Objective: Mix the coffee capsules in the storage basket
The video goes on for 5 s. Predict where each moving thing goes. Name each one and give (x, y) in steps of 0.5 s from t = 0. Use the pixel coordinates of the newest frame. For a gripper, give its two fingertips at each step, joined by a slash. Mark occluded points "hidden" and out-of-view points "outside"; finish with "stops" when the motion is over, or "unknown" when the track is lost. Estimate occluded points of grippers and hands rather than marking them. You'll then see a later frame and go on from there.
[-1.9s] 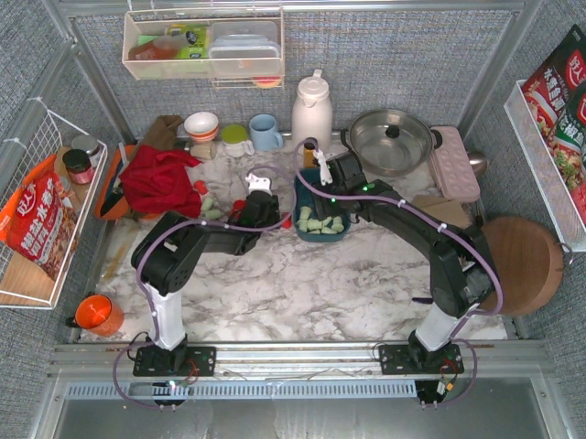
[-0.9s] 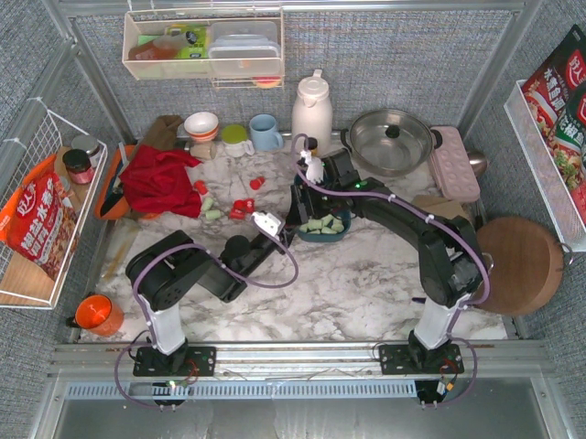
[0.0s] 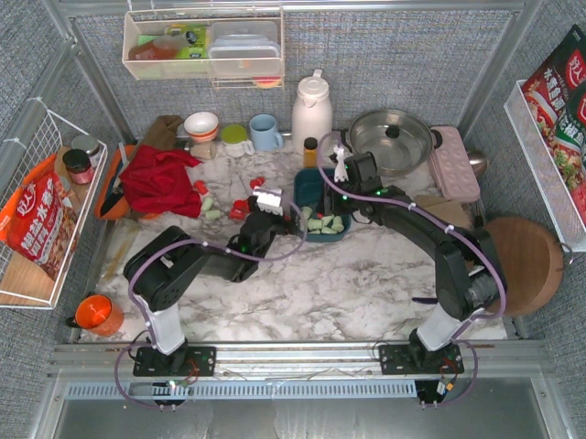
robot's left gripper: (272, 204)/(300, 210) (265, 214)/(290, 214) (273, 208)/(298, 209) (260, 219)/(280, 215) (269, 221)/(287, 217) (269, 221)/(282, 219) (281, 215)/(294, 222) (299, 205)/(311, 218) (297, 198)/(316, 217) (278, 199)/(305, 216) (255, 185)/(286, 188)
robot's right gripper: (316, 209)/(327, 207) (318, 209)/(337, 202) (318, 209)/(337, 202) (318, 211)/(337, 203) (318, 211)/(337, 203) (319, 210)/(338, 203) (310, 208)/(327, 200) (297, 214)/(309, 206) (300, 212)/(304, 209) (319, 208)/(325, 206) (314, 208)/(332, 202)

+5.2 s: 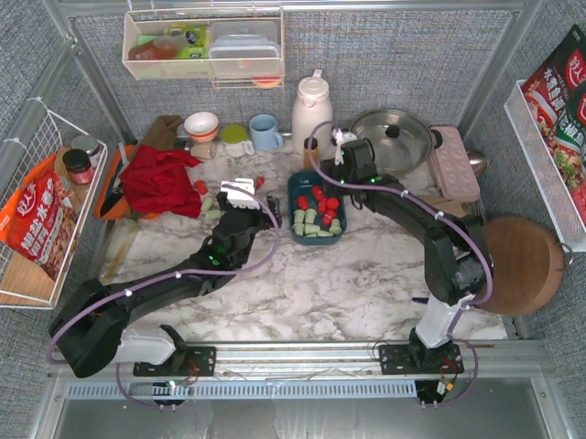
pale green coffee capsule: hidden hidden hidden (337, 173) (341, 176) hidden hidden hidden (309, 202) stops
robot's left gripper: (246, 196)/(278, 198) (237, 201)/(270, 202) (244, 199)/(277, 201) (248, 198)/(280, 201) (247, 201)/(280, 203) (247, 201)/(279, 204) (240, 208)/(272, 208) (229, 222)/(261, 220) (235, 221)/(267, 218) (230, 223)/(262, 219) (219, 228)/(250, 224)
robot's right gripper: (323, 186)/(342, 182) (330, 154)/(344, 154) (328, 163)/(343, 162) (327, 171)/(343, 170) (333, 173)/(347, 173) (334, 167)/(348, 166) (313, 188)/(327, 184) (310, 183)/(337, 176) (327, 187)/(357, 178) (332, 178)/(363, 170) (341, 194)/(373, 190)

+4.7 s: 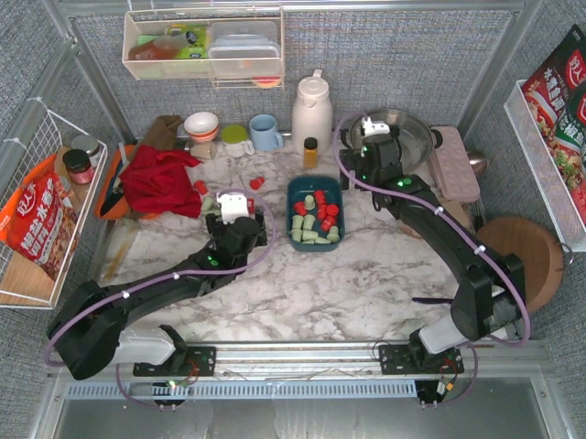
red coffee capsule: hidden hidden hidden hidden hidden (281, 222) (291, 225) (297, 224) hidden hidden hidden
robot's left gripper: (226, 227)/(258, 223) (214, 224)/(244, 218) (219, 211)/(245, 207) (227, 214)/(250, 213) (224, 219)/(239, 217) (273, 224)/(285, 233) (295, 224)/(306, 237) (291, 213)/(312, 238) (250, 202)/(280, 205) (222, 205)/(250, 199) (228, 209)/(254, 205)
robot's right gripper: (343, 176)/(375, 173) (336, 212)/(367, 204) (329, 216)/(358, 206) (328, 216)/(357, 204) (325, 215)/(354, 203) (305, 218)/(327, 207) (294, 232)/(309, 224) (296, 230)/(299, 228) (310, 220)/(319, 218) (305, 225)/(323, 219) (303, 230)/(321, 223)

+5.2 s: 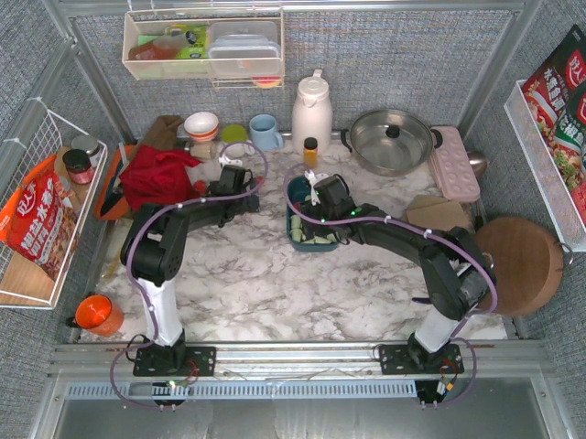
red coffee capsule: hidden hidden hidden hidden hidden (278, 210) (298, 218) (301, 220) (316, 226) stops
robot's left gripper: (228, 207)/(255, 204) (230, 207)/(253, 205) (235, 211)/(252, 209) (237, 209)/(254, 207) (250, 205)/(254, 205) (278, 214)/(284, 217) (300, 216)/(305, 222) (304, 210)/(310, 218) (306, 216)/(314, 224) (320, 225)/(331, 244) (268, 195)/(296, 207)
robot's right gripper: (303, 230)/(321, 223) (303, 231)/(320, 224) (302, 231)/(320, 224) (302, 232)/(320, 225) (302, 233)/(320, 226) (307, 232)/(325, 224) (302, 222)/(318, 214) (300, 224)/(315, 217) (335, 210)/(356, 209) (342, 209)/(363, 208) (339, 212)/(360, 211)

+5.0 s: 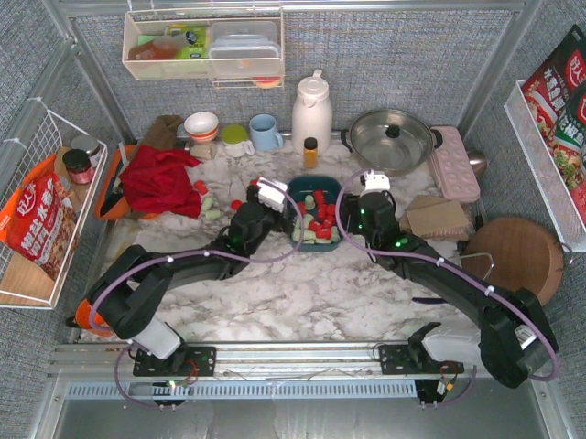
red coffee capsule: (236, 205) hidden hidden hidden hidden hidden (304, 222) stops
robot's left gripper: (269, 196)/(297, 208) (216, 203)/(243, 199) (226, 207)/(247, 204) (234, 203)/(244, 202) (266, 193)/(277, 194) (290, 208)/(311, 213) (215, 221)/(242, 215) (194, 215)/(221, 206) (205, 218)/(223, 214) (210, 216)/(224, 214) (249, 220)/(262, 224)
robot's right gripper: (340, 212)/(360, 211) (334, 214)/(355, 212) (333, 215)/(354, 213) (332, 216)/(353, 214) (333, 214)/(354, 213) (335, 214)/(355, 213) (335, 214)/(355, 213) (334, 216)/(354, 214) (333, 217)/(353, 216) (332, 218)/(352, 216) (326, 209)/(346, 206)

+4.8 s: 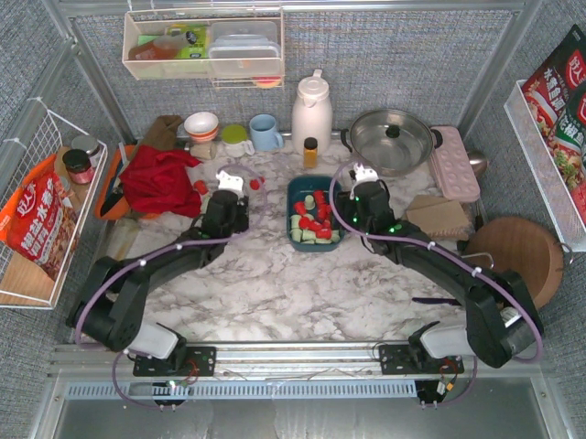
pale green coffee capsule: hidden (296, 233) (298, 235) (298, 235) hidden hidden (311, 212) (311, 212) (311, 212) (310, 213) hidden
pale green coffee capsule: (207, 204) (207, 204) (207, 204) (207, 204) (207, 204) hidden hidden hidden hidden (244, 219) (279, 219)
robot's left gripper: (234, 213)/(248, 214) (284, 225)/(294, 236) (303, 228)/(311, 241) (298, 225)/(309, 240) (256, 211)/(285, 223) (205, 218)/(236, 212) (187, 208)/(213, 201) (200, 204)/(215, 202) (206, 212)/(213, 212) (236, 224)/(243, 226) (280, 222)/(286, 227)
robot's right gripper: (329, 214)/(349, 212) (308, 215)/(324, 208) (296, 232)/(307, 225) (298, 233)/(305, 228) (311, 211)/(319, 208) (306, 202)/(324, 197) (319, 213)/(337, 208) (319, 210)/(336, 205) (318, 212)/(335, 206) (309, 205)/(326, 201) (284, 218)/(301, 214)

